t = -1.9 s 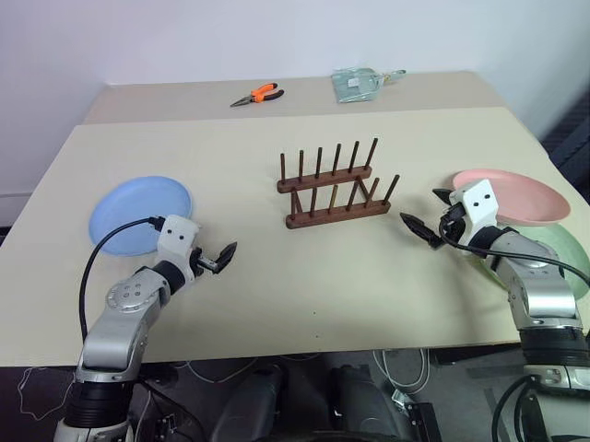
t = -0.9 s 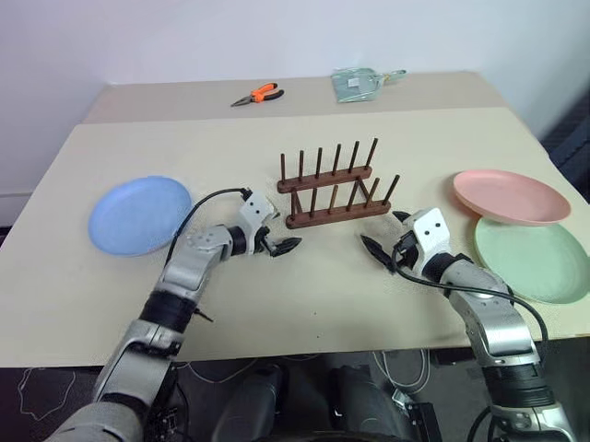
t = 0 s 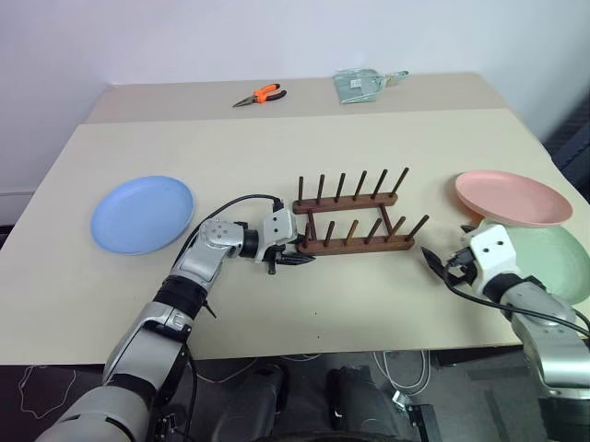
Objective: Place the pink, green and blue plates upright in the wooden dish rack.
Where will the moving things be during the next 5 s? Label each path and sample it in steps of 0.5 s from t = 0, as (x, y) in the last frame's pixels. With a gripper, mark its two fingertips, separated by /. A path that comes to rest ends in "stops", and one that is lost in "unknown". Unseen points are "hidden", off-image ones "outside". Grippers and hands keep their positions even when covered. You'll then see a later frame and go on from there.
wooden dish rack: (357, 216) (348, 216) (354, 197) (357, 187) stops
pink plate: (512, 196) (498, 192) (511, 199) (513, 201) (513, 201) (515, 188) (450, 93) (425, 107) (418, 155) stops
green plate: (533, 259) (521, 250) (533, 260) (536, 262) (536, 262) (536, 262) (542, 262) stops
blue plate: (141, 215) (130, 222) (144, 216) (147, 215) (147, 215) (144, 217) (147, 214) stops
left gripper: (308, 238)/(316, 259) (279, 251)/(285, 267) (303, 230)/(307, 235) (301, 220)/(305, 223) (310, 240)/(314, 244) (318, 243)/(322, 249) (309, 239)/(313, 245) (306, 236)/(309, 241) (304, 235)/(308, 239) (305, 238)/(309, 242) (316, 241)/(320, 247)
right gripper: (420, 247)/(460, 226) (423, 262)/(429, 257) (385, 233)/(391, 230) (383, 230)/(393, 222) (466, 214)/(477, 197) (490, 219)/(497, 211) (433, 131)/(446, 125) (414, 132)/(429, 127) (410, 153)/(437, 143) (488, 176)/(533, 157) (476, 257)/(489, 244)

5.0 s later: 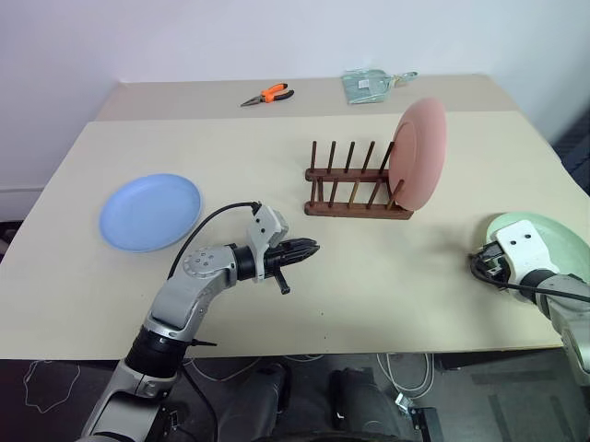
wooden dish rack: (360, 185) (363, 185) (361, 185) (358, 184) (350, 182) (348, 182) (354, 183) (356, 183) (347, 183) (346, 182) (351, 183)
pink plate: (419, 155) (422, 155) (419, 154) (415, 152) (406, 149) (403, 148) (410, 152) (412, 153) (402, 151) (400, 150) (407, 152)
green plate: (544, 261) (560, 84) (445, 53) (364, 116) (362, 150) (359, 149) (366, 149) (368, 149) (359, 148) (357, 148) (362, 149)
blue plate: (148, 213) (151, 211) (150, 212) (146, 214) (137, 217) (134, 218) (142, 215) (153, 210) (227, 142) (253, 131) (274, 83)
left gripper: (316, 241)/(320, 247) (309, 239)/(313, 243) (298, 230)/(301, 235) (292, 227)/(295, 232) (277, 221)/(285, 225) (202, 190)/(233, 195) (111, 217)/(133, 235) (106, 228)/(114, 239) (168, 138)/(173, 137) (183, 112)/(210, 108) (101, 148)/(150, 147)
right gripper: (476, 257)/(489, 244) (516, 92)/(538, 86) (430, 41)/(447, 40) (360, 83)/(369, 83) (355, 103)/(367, 95) (312, 131)/(343, 79) (267, 199)/(284, 141) (263, 220)/(275, 166) (262, 210)/(270, 159) (264, 190)/(264, 174) (268, 137)/(281, 132)

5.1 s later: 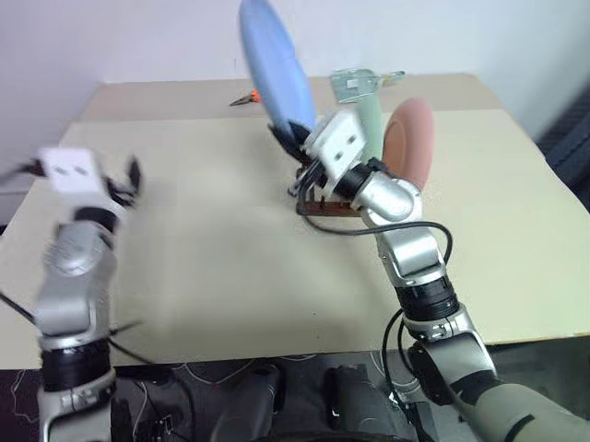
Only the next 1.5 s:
blue plate: (278, 71) (288, 91) (304, 128) (313, 150)
left gripper: (81, 157)/(134, 157) (160, 189)/(202, 194) (197, 197)/(232, 206) (220, 202)/(251, 215)
right gripper: (268, 125)/(286, 121) (274, 120)/(300, 112) (281, 128)/(316, 114) (283, 134)/(324, 113)

